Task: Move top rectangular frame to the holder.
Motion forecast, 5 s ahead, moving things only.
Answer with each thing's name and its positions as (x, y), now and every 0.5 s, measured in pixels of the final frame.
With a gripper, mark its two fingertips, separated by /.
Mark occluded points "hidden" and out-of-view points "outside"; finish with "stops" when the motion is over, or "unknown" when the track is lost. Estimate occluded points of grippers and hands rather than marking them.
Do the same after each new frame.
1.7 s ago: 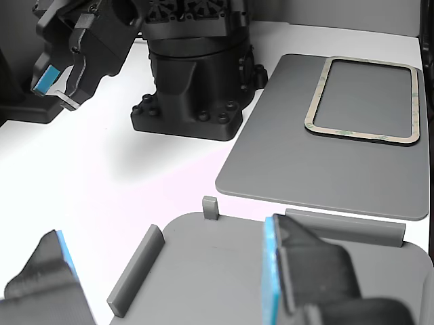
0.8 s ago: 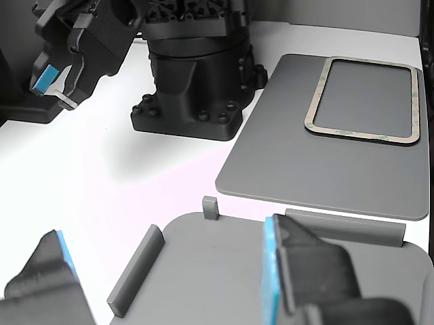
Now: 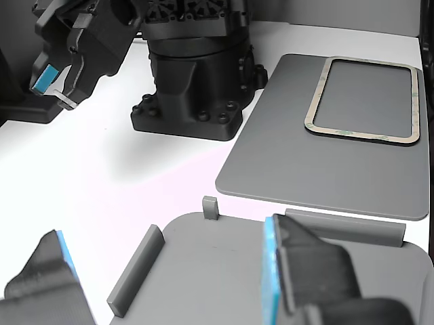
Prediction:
rectangular frame with beige tape: (366, 99) (366, 99) (366, 99) (366, 99) (366, 99) (366, 99) (366, 99) (366, 99) (366, 99) (366, 99) (371, 90)
left gripper: (37, 93)/(68, 108) (50, 60)/(95, 70) (63, 27)/(121, 32) (124, 18)/(182, 19) (257, 47)/(294, 43) (391, 76)/(406, 68) (392, 109)/(402, 94) (389, 132)/(397, 113) (382, 144)/(390, 126) (378, 146)/(383, 134) (374, 128)/(381, 119)

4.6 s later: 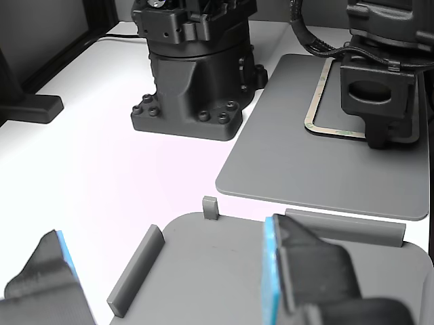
rectangular frame with beige tape: (366, 99) (372, 87) (377, 76) (376, 71) (349, 90) (324, 153) (298, 216) (277, 268) (271, 273) (270, 277) (271, 279)
left gripper: (377, 147)/(381, 136) (374, 123)/(381, 114) (370, 100)/(381, 93) (346, 82)/(361, 77) (239, 89)/(258, 85) (195, 149)/(214, 148) (151, 209)/(169, 212) (116, 258)/(133, 264) (112, 263)/(128, 268) (112, 266)/(128, 271) (115, 269)/(130, 274)

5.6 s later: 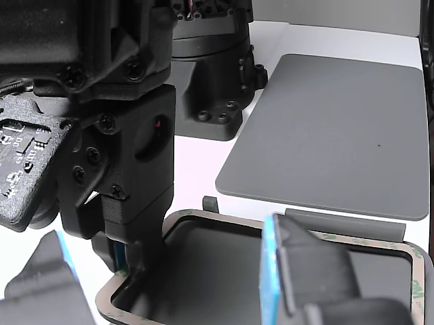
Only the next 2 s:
left gripper: (119, 272)/(134, 278) (100, 258)/(130, 273) (81, 245)/(126, 267) (56, 210)/(109, 237) (9, 92)/(42, 106)

